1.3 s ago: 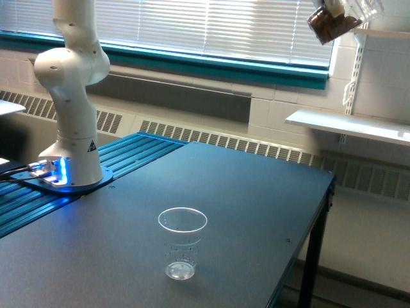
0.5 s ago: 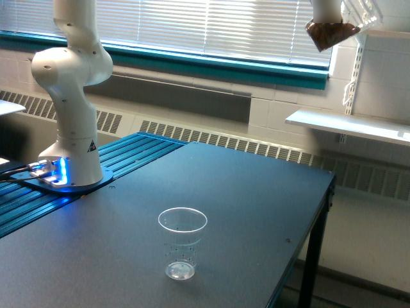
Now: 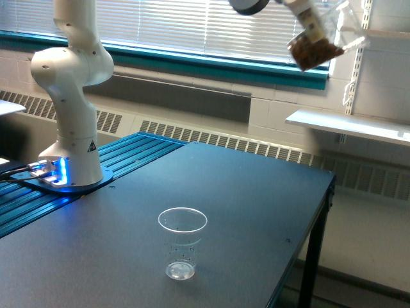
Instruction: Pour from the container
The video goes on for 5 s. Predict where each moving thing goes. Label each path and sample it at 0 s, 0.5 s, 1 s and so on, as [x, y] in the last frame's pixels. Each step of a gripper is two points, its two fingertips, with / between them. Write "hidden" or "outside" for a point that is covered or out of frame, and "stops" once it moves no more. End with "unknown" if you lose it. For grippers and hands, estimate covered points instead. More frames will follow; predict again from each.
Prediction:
clear plastic cup: [329, 37] [291, 58] [254, 79] [218, 100] [192, 121] [165, 142] [158, 154] [151, 167] [152, 174] [156, 179] [159, 181]
brown almonds: [313, 52] [276, 72] [238, 93] [203, 112] [178, 129] [154, 145] [149, 157] [145, 169] [148, 177] [152, 184] [157, 192]
gripper: [320, 42]/[321, 43] [285, 71]/[286, 72] [247, 84]/[249, 85] [216, 104]/[219, 105] [183, 127]/[186, 128] [161, 142]/[164, 143] [153, 154]/[156, 155] [146, 163]/[149, 164] [148, 170]/[151, 171] [152, 174]/[155, 175] [154, 178]/[157, 179]

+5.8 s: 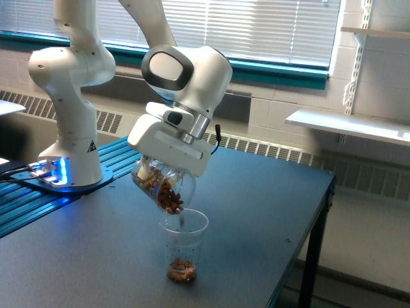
clear plastic cup: [164, 184] [165, 185] [166, 186] [166, 187] [167, 188] [168, 188] [168, 187] [170, 184] [170, 184] [172, 184] [175, 183]
brown almonds: [165, 207] [167, 211] [169, 216] [171, 223] [173, 229] [175, 236] [176, 241] [178, 247] [179, 251] [180, 254] [182, 259]
gripper: [159, 180]/[162, 180] [159, 180]/[162, 181] [160, 180]/[163, 181] [162, 181]/[164, 182] [162, 182]/[165, 183] [163, 182]/[165, 183] [163, 181]/[166, 182] [165, 179]/[167, 180] [164, 180]/[167, 181] [167, 179]/[169, 181] [169, 179]/[171, 180]

